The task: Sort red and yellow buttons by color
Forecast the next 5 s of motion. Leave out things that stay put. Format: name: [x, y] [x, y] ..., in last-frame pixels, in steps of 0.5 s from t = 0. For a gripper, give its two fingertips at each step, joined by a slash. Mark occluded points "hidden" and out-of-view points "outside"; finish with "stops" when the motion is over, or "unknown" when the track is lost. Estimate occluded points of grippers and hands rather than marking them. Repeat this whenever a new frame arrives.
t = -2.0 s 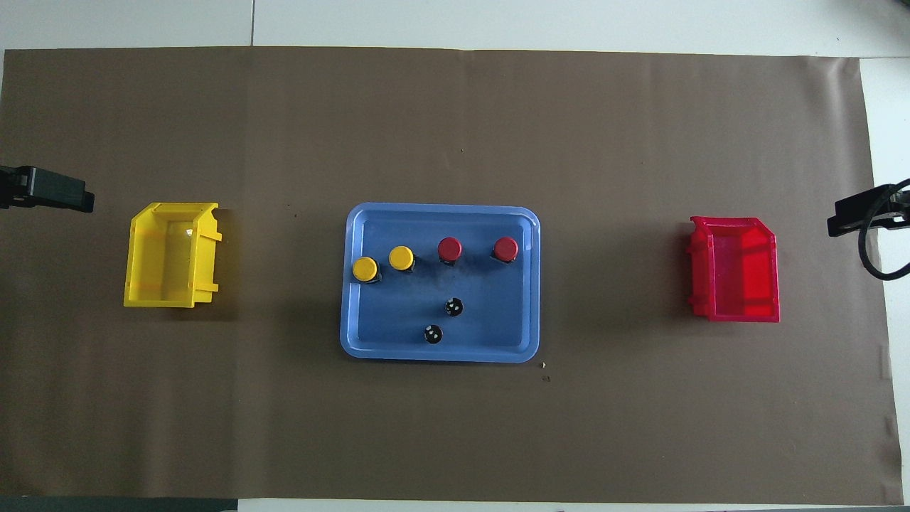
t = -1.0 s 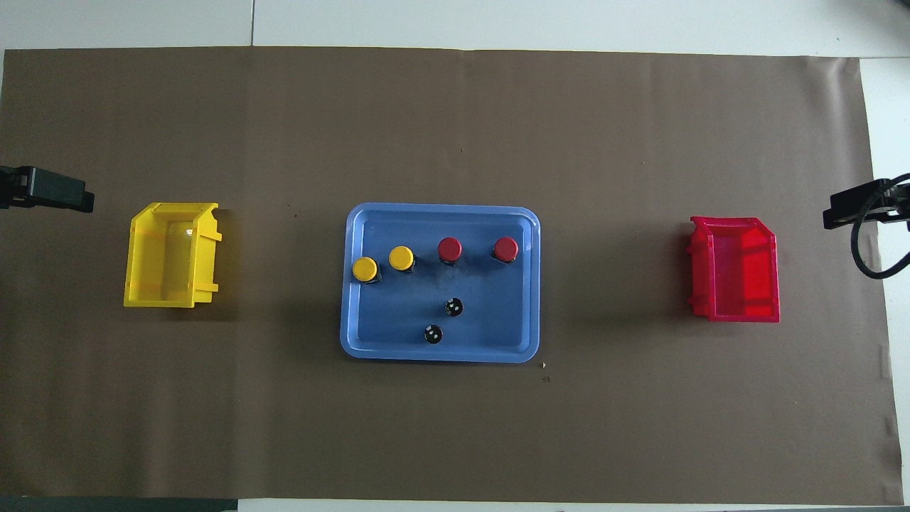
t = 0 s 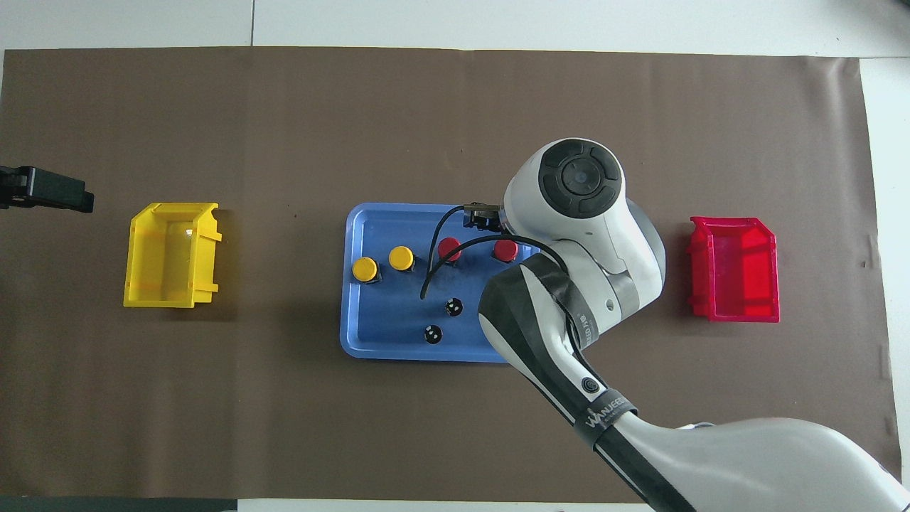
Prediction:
red button: [505, 250] [552, 239] [599, 227] [646, 215] [752, 258] [742, 274] [738, 287] [738, 287] hidden [738, 287] [738, 287]
yellow button: [365, 270] [365, 270] [365, 270] [365, 270] [365, 270] [365, 270] [365, 270] [339, 262] [227, 239] [155, 244] [162, 258]
robot's left gripper: [83, 201]/[4, 199] [83, 201]/[4, 199] [86, 201]/[7, 199] [257, 193]/[192, 199] [378, 244]/[335, 245] [381, 258]/[341, 257] [379, 263]/[344, 264] [371, 257]/[348, 259] [219, 224]/[190, 224] [151, 235]/[125, 234] [165, 251]/[140, 250]
robot's right gripper: [540, 228]/[485, 223] [527, 244]/[484, 243] [518, 245]/[495, 245] [667, 208]/[638, 211] [778, 248]/[753, 254] [758, 262]/[734, 267] [753, 278]/[730, 283] [765, 272]/[728, 280] [650, 221]/[594, 225] [467, 249]/[419, 245] [471, 249]/[430, 246]

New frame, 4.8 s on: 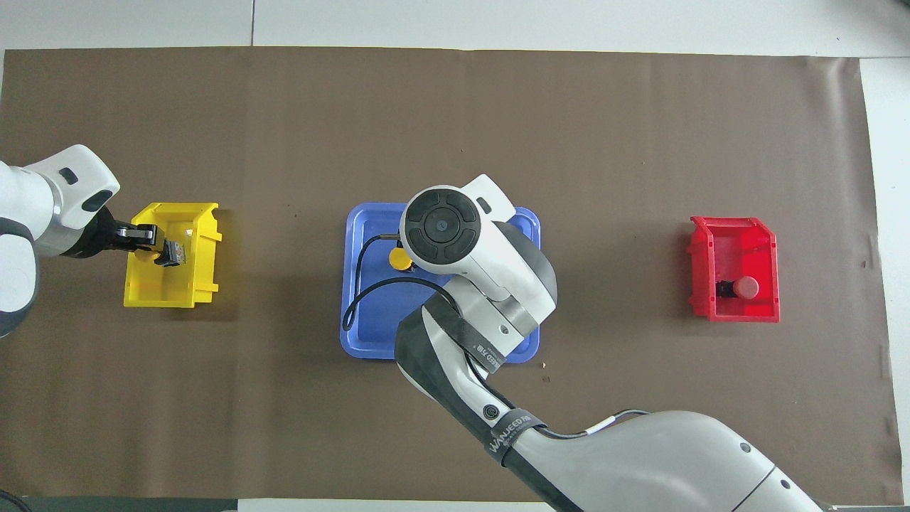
red button: hidden hidden hidden [749, 212] [747, 227] [740, 242] [734, 253] stops
yellow button: [159, 252] [166, 267] [167, 270] [168, 272] hidden [168, 273] stops
yellow button: [402, 259] [402, 259] [402, 259] [402, 259] [402, 259] [402, 259] hidden hidden [284, 201] [198, 193] [131, 192]
robot's left gripper: [156, 243]/[131, 243] [164, 261]/[140, 260] [169, 267]/[142, 266] [151, 225]/[99, 223] [316, 215]/[257, 219] [417, 242]/[362, 245] [421, 249]/[371, 252] [406, 249]/[384, 251] [311, 194]/[285, 198] [125, 163]/[96, 165] [132, 179]/[106, 182]
robot's right gripper: [471, 247]/[428, 243] [469, 252]/[433, 249] [492, 220]/[467, 219] [729, 195]/[701, 200] [775, 216]/[750, 222] [757, 236]/[734, 241] [750, 246]/[728, 251] [810, 219]/[751, 232] outside/[845, 215] outside/[836, 209] outside/[834, 205]

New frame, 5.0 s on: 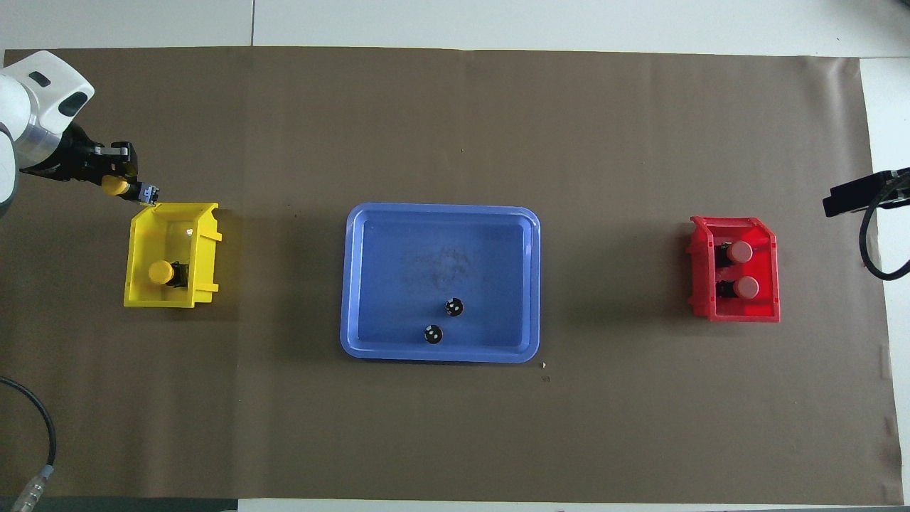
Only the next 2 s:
yellow button: [129, 189] [149, 219] [164, 231] stops
robot's left gripper: [130, 177]/[103, 179] [151, 208]/[126, 211] [164, 219]/[140, 222] [177, 218]/[143, 223] [145, 187]/[91, 193]

